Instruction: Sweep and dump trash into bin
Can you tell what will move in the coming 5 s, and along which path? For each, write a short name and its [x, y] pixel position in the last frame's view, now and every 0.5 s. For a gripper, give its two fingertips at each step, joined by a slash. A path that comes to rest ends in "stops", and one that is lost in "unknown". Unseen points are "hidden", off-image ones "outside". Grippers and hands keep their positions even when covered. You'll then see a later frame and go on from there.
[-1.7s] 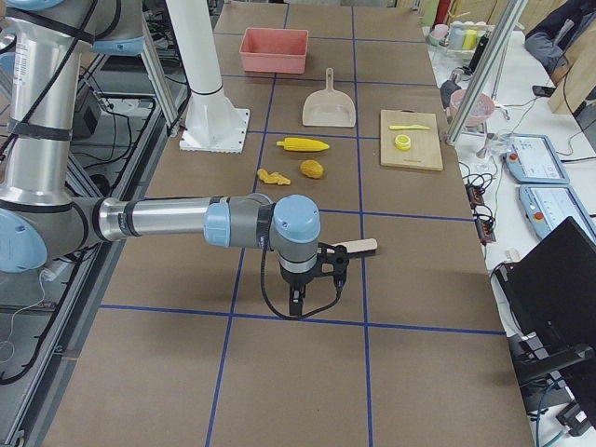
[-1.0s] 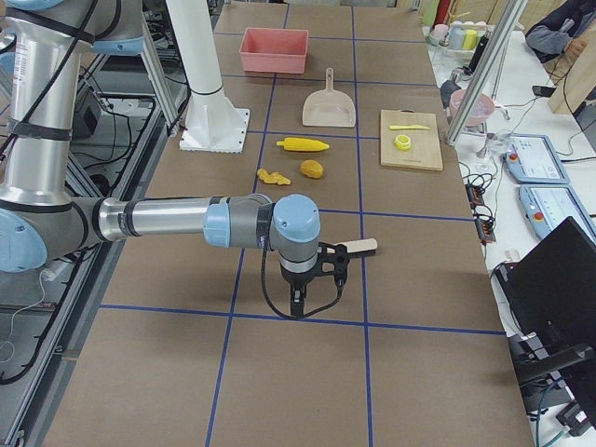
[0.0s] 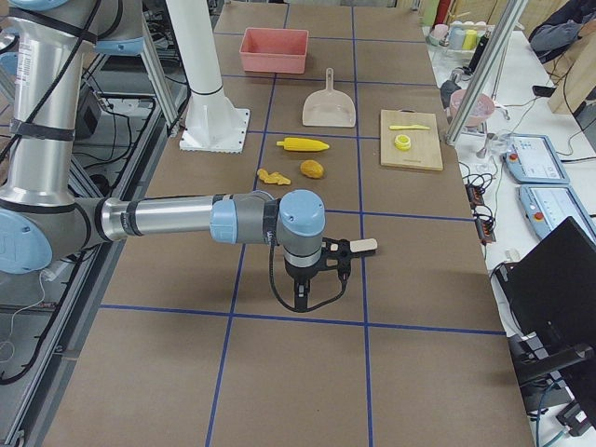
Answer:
beige hand brush: [337, 248] [337, 248] [337, 248] [337, 248] [337, 248] [337, 248] [338, 247] [341, 245] [345, 242] [349, 238] [352, 234]
robot's left gripper: outside outside outside [358, 2]/[350, 9] [360, 13]/[345, 18] [358, 24]/[341, 28] [353, 46]/[335, 49] [345, 67]/[327, 68] [337, 77]/[318, 77] [333, 86]/[314, 85] [331, 92]/[314, 91]
robot's right gripper: [304, 272]/[302, 305] [305, 258]/[306, 289] [310, 234]/[311, 260] [307, 237]/[310, 260] [310, 239]/[314, 262] [308, 243]/[311, 264] [308, 246]/[311, 260] [309, 250]/[310, 256] [315, 242]/[316, 248] [322, 239]/[323, 245] [322, 231]/[323, 238]

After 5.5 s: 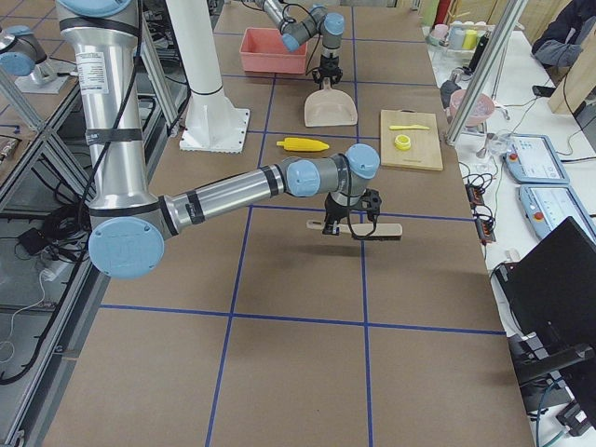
beige hand brush: [357, 230] [356, 223] [348, 210] [319, 205] [302, 200] [297, 193] [292, 185] [287, 179] [282, 173] [277, 167] [266, 169]
beige dustpan: [331, 105] [335, 101] [336, 92] [335, 88] [328, 93] [318, 104] [307, 115] stops
robot's left gripper: [330, 92]/[318, 91] [333, 87]/[326, 87] [336, 78]/[329, 78] [334, 73]/[327, 74] [326, 77]/[319, 77] [316, 89]/[309, 88] [311, 97]/[304, 96] [310, 101]/[303, 100] stops
robot's right gripper: [326, 225]/[325, 233] [324, 213]/[322, 221] [321, 198]/[318, 205] [290, 185]/[285, 192] [262, 172]/[257, 179] [250, 167]/[247, 174] [253, 170]/[251, 177] [265, 168]/[262, 174] [269, 158]/[265, 164] [254, 150]/[250, 156] [237, 155]/[235, 161]

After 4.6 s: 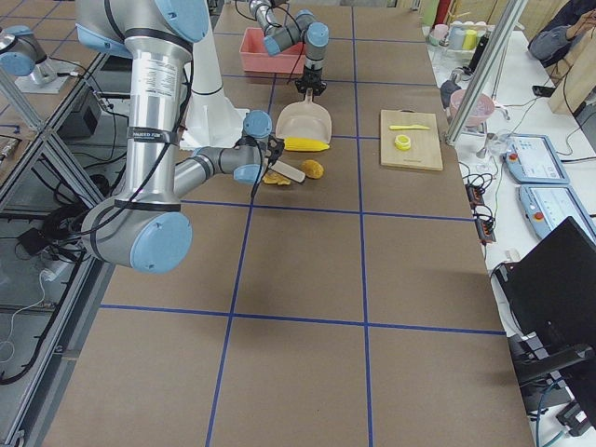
beige hand brush: [277, 167] [264, 169] [252, 172] [254, 172] [255, 172] [257, 171] [264, 162] [271, 151] [279, 142] [284, 137] [282, 143]
yellow ginger root: [273, 178] [273, 178] [274, 178] [275, 175] [276, 172] [277, 169] [282, 162] [288, 155] [292, 150] stops
robot's right gripper: [251, 150]/[248, 156] [236, 156]/[234, 163] [223, 161]/[222, 168] [224, 161]/[223, 168] [227, 166]/[225, 172] [230, 162]/[228, 168] [239, 157]/[237, 163] [249, 143]/[247, 149] [254, 133]/[252, 139] [261, 129]/[259, 134] [264, 135]/[262, 140]

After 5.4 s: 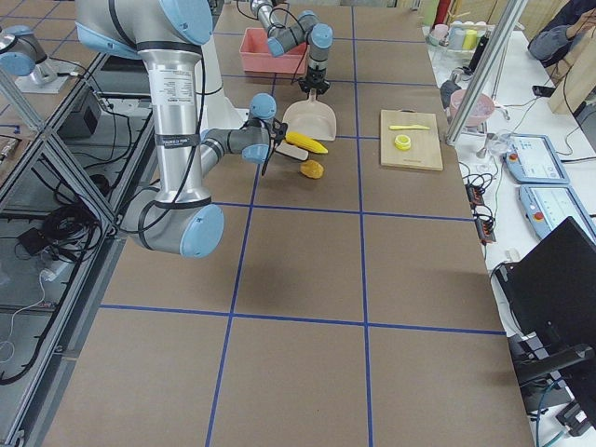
beige hand brush: [280, 147] [275, 146] [276, 144] [282, 141] [287, 139] [292, 136] [297, 134] [300, 131] [302, 127] [305, 126] [311, 130]
yellow corn cob: [305, 142] [305, 142] [308, 140] [311, 136] [316, 134] [320, 132] [325, 130] [328, 129] [332, 127] stops
yellow ginger root: [292, 151] [292, 150] [295, 146] [300, 142] [304, 138] [307, 134] [310, 130] [313, 127] [315, 124] stops
robot's right gripper: [256, 135]/[253, 140] [248, 135]/[245, 140] [251, 132]/[248, 137] [258, 128]/[256, 133] [267, 126]/[264, 131] [271, 125]/[269, 130] [275, 123]/[273, 129] [277, 120]/[275, 125] [279, 116]/[276, 121] [282, 114]/[280, 119] [287, 114]/[284, 119]

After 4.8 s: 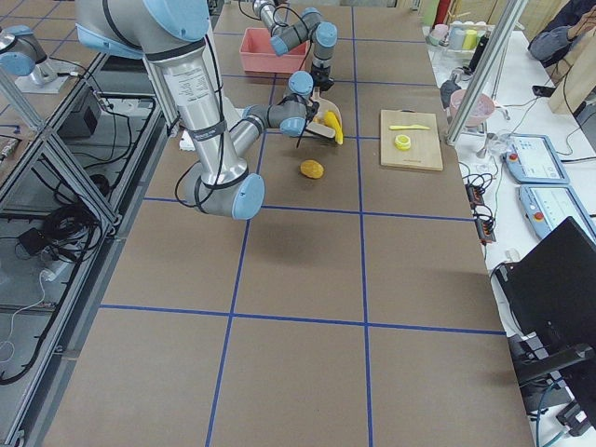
beige hand brush: [308, 127] [318, 138] [318, 151] [298, 168] [298, 167] [301, 162] [303, 156] [303, 147] [305, 144] [306, 141] [307, 137]
orange-brown potato: [312, 169] [312, 169] [312, 168] [312, 168] [314, 163] [317, 159] [319, 153] [319, 144] [320, 140] [321, 135] [321, 131]
robot's right gripper: [285, 113]/[283, 119] [294, 118]/[290, 123] [291, 138]/[289, 144] [267, 157]/[266, 163] [257, 163]/[256, 169] [267, 160]/[266, 166] [275, 148]/[274, 154] [275, 139]/[274, 145] [277, 138]/[276, 143] [280, 135]/[279, 140] [281, 130]/[280, 136]

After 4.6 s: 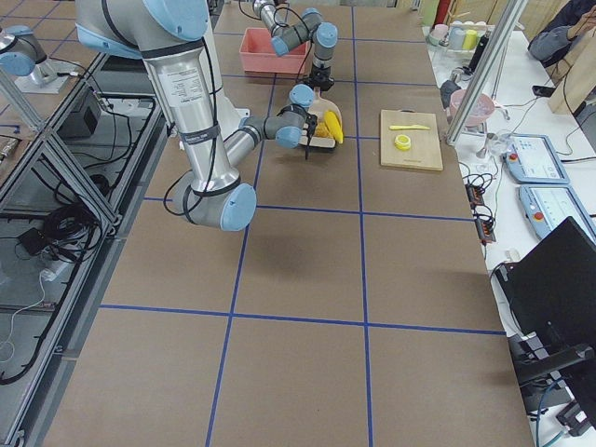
beige hand brush: [306, 141] [307, 137] [307, 133] [306, 128] [306, 124] [305, 121] [305, 121] [305, 122] [304, 124] stops
orange-brown potato: [321, 134] [321, 131] [321, 128] [321, 125] stops
robot's right gripper: [280, 135]/[279, 140] [281, 130]/[280, 135] [282, 126]/[280, 131] [281, 121]/[280, 126] [282, 114]/[280, 119] [282, 110]/[280, 115] [282, 111]/[280, 117] [282, 112]/[280, 117] [281, 113]/[279, 118] [281, 115]/[278, 119] [279, 119]/[277, 123]

